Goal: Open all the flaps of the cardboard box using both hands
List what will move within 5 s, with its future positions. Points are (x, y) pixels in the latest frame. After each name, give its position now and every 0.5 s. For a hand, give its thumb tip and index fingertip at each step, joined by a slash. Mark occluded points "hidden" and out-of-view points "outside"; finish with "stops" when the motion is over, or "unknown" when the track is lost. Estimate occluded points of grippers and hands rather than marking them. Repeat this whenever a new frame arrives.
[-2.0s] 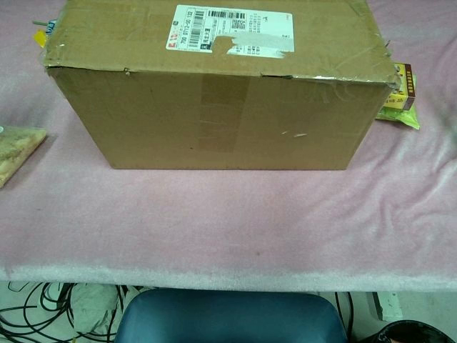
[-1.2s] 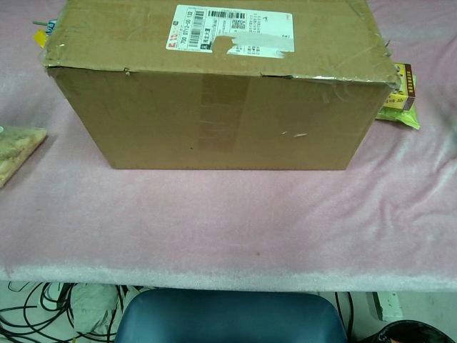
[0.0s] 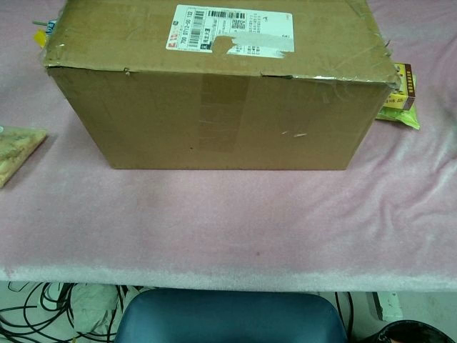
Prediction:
brown cardboard box: (223, 82) (223, 82) (223, 81) (224, 81) (227, 83) (226, 88) (224, 99) stops
right robot hand: outside outside outside outside outside outside outside outside outside (419, 53)/(439, 0) (331, 65)/(368, 1)

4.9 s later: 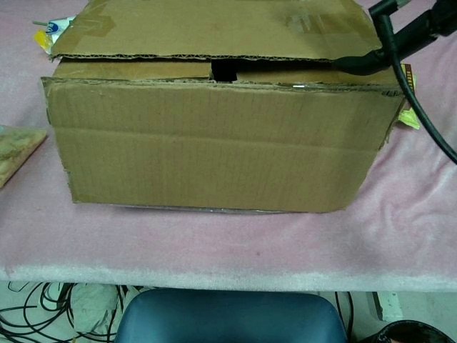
right robot hand: (334, 64)/(371, 0) (316, 69)/(353, 6) outside outside outside outside outside outside outside outside outside

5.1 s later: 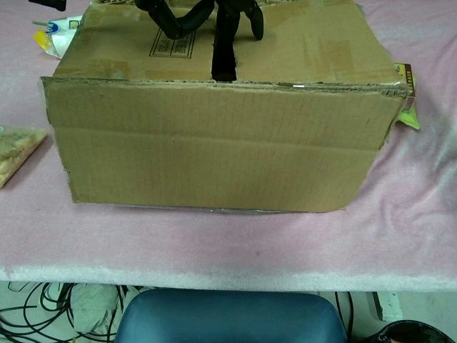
brown cardboard box: (224, 102) (215, 105) (213, 105) (210, 105) (205, 103) (204, 103) (205, 104) (210, 106) stops
left robot hand: (174, 35)/(181, 30) (186, 14)/(194, 10) outside outside outside outside outside outside outside outside outside
right robot hand: outside outside outside outside outside outside outside outside outside (230, 30)/(183, 16) (180, 61)/(159, 63)

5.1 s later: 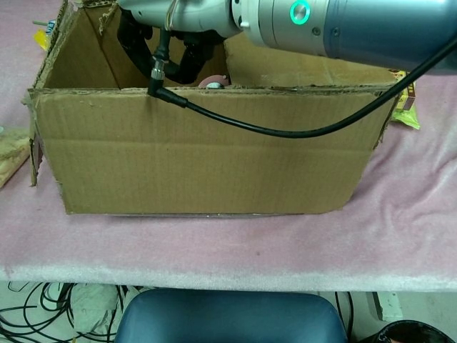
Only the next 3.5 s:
brown cardboard box: (211, 106) (213, 106) (219, 107) (226, 109) (230, 109) (236, 110) stops
right robot hand: (167, 69)/(153, 75) (191, 77)/(179, 77) (207, 57)/(194, 53) (227, 23)/(214, 21) (243, 1)/(230, 0) outside outside outside

